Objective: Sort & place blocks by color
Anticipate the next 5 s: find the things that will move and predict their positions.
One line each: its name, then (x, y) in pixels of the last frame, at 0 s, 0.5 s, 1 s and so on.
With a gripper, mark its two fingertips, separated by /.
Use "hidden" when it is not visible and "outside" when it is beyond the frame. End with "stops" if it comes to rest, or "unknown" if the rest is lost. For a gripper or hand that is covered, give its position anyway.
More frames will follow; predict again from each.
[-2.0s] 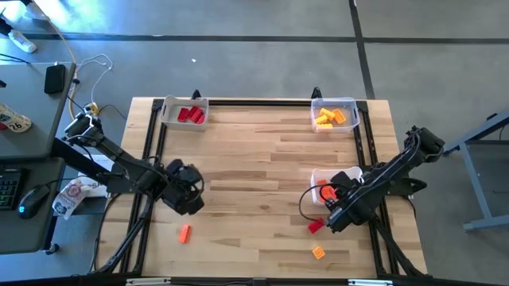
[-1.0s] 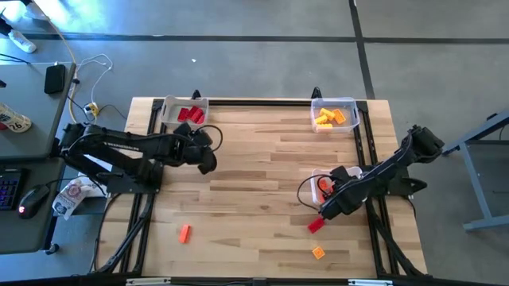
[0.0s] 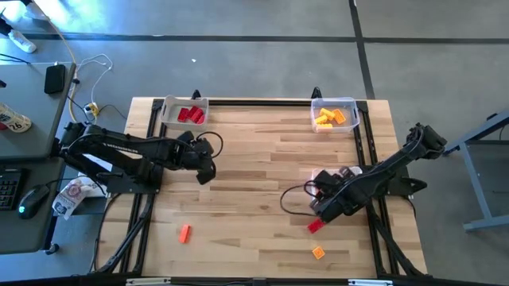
red block: (317, 226) (317, 226) hidden hidden hidden hidden (282, 205) (262, 183) (251, 160) (251, 149) (247, 149)
robot's left gripper: (206, 150)/(211, 160) (206, 150)/(211, 160) (205, 151)/(211, 160) (206, 151)/(211, 160) (206, 150)/(211, 160) (213, 150)/(218, 160) (227, 159)/(232, 167) (232, 160)/(238, 166) (237, 157)/(243, 163) (240, 150)/(246, 156) (239, 144)/(245, 149)
robot's right gripper: (320, 190)/(327, 183) (308, 215)/(307, 201) (316, 229)/(311, 215) (319, 232)/(314, 220) (322, 231)/(318, 220) (316, 227)/(315, 221) (285, 207)/(286, 201) (266, 185)/(266, 179) (254, 163)/(255, 157) (253, 150)/(254, 145) (248, 151)/(249, 145)

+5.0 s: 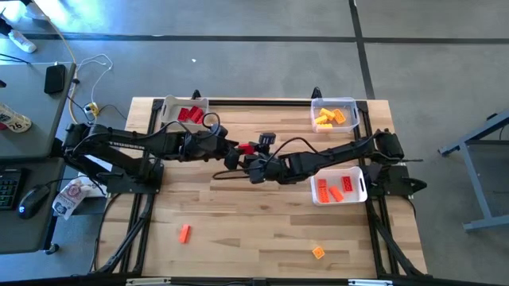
red block: (247, 149) (245, 149) (244, 144) (245, 141) (245, 143) (246, 145) (247, 145) (246, 145) (244, 143) (232, 136) (214, 122)
robot's left gripper: (239, 144)/(245, 149) (240, 143)/(246, 149) (240, 144)/(246, 149) (239, 145)/(244, 151) (240, 143)/(245, 149) (240, 144)/(246, 149) (241, 143)/(246, 148) (244, 141)/(249, 145) (245, 143)/(247, 145) (235, 138)/(238, 140) (218, 125)/(220, 128)
robot's right gripper: (248, 151)/(249, 145) (244, 149)/(245, 144) (245, 146)/(246, 141) (244, 144)/(246, 139) (247, 147)/(248, 141) (248, 147)/(250, 142) (247, 148)/(249, 143) (248, 149)/(250, 144) (247, 151)/(250, 144) (249, 158)/(252, 147) (254, 173)/(257, 162)

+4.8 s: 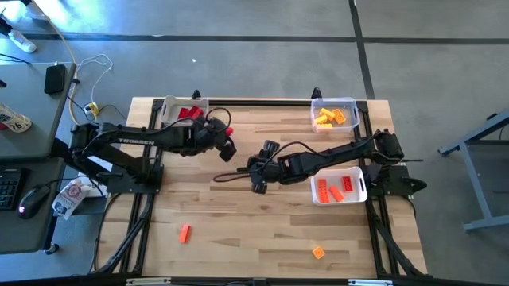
red block: (226, 131) (197, 110) hidden hidden hidden hidden hidden hidden hidden hidden (196, 114)
robot's left gripper: (225, 131)/(228, 134) (207, 118)/(210, 120) (195, 108)/(198, 109) (193, 109)/(196, 110) (192, 110)/(196, 112) (191, 109)/(197, 113) (195, 112)/(202, 116) (198, 111)/(205, 115) (195, 107)/(201, 111) stops
robot's right gripper: (250, 167)/(254, 156) (260, 181)/(263, 171) (275, 198)/(278, 188) (288, 227)/(291, 216) (303, 248)/(303, 236) (313, 260)/(313, 247) (321, 263)/(319, 249) (322, 260)/(317, 248) (321, 258)/(316, 247) (321, 258)/(317, 249) (309, 244)/(308, 238)

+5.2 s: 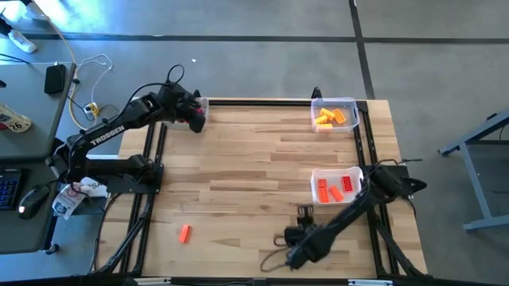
robot's left gripper: (196, 110)/(202, 115) (198, 128)/(203, 134) (202, 138)/(206, 145) (203, 148)/(207, 155) (203, 162)/(206, 168) (200, 176)/(204, 183) (197, 186)/(201, 193) (191, 201)/(196, 208) (183, 216)/(189, 222) (178, 227)/(184, 233) (179, 232)/(185, 238)
robot's right gripper: (302, 228)/(302, 222) (287, 192)/(288, 186) (295, 151)/(297, 146) (312, 127)/(315, 122) (331, 116)/(334, 112) (322, 117)/(326, 114) (322, 117)/(329, 112) (319, 120)/(327, 114) (321, 126)/(330, 120) stops

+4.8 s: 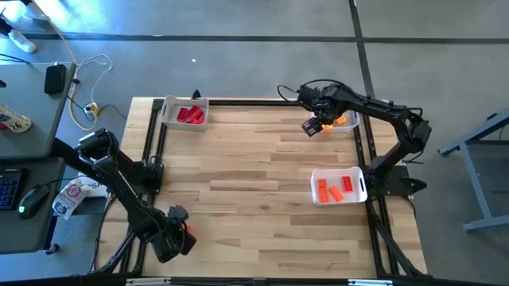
orange block: (185, 234) (188, 234) (191, 234) (205, 232) (225, 228) (246, 221) (260, 210) (264, 203) (265, 200) (266, 198) (272, 196)
robot's left gripper: (179, 232)/(185, 237) (177, 235)/(183, 241) (182, 238)/(185, 241) (197, 237)/(199, 241) (220, 231)/(222, 234) (245, 224)/(245, 228) (260, 212)/(261, 216) (265, 202)/(265, 207) (269, 196)/(269, 201) stops
robot's right gripper: (319, 126)/(328, 120) (316, 130)/(325, 123) (305, 149)/(313, 140) (285, 177)/(290, 167) (277, 192)/(279, 181) (273, 209)/(271, 196) (269, 210)/(267, 197) (268, 208)/(267, 195) (266, 203)/(266, 191) (266, 199)/(266, 195) (267, 198)/(267, 194)

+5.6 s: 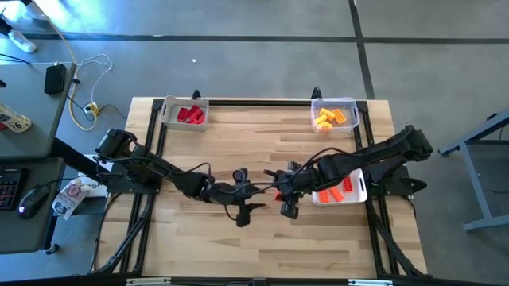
orange block: (280, 194) (302, 191) (324, 189) (339, 185) (343, 181) hidden hidden hidden hidden hidden (343, 181)
robot's left gripper: (265, 194)/(266, 205) (264, 194)/(265, 205) (264, 194)/(265, 205) (264, 194)/(265, 205) (263, 206)/(262, 216) (256, 201)/(254, 212) (247, 198)/(245, 210) (245, 197)/(242, 209) (232, 192)/(231, 205) (225, 194)/(224, 205) (211, 189)/(208, 199)
robot's right gripper: (277, 198)/(278, 194) (296, 202)/(297, 199) (321, 205)/(322, 202) (336, 196)/(338, 193) (344, 190)/(347, 186) (339, 191)/(345, 184) (337, 190)/(345, 182) (333, 192)/(341, 184) (307, 191)/(313, 181) (282, 189)/(286, 178) (266, 177)/(270, 166)

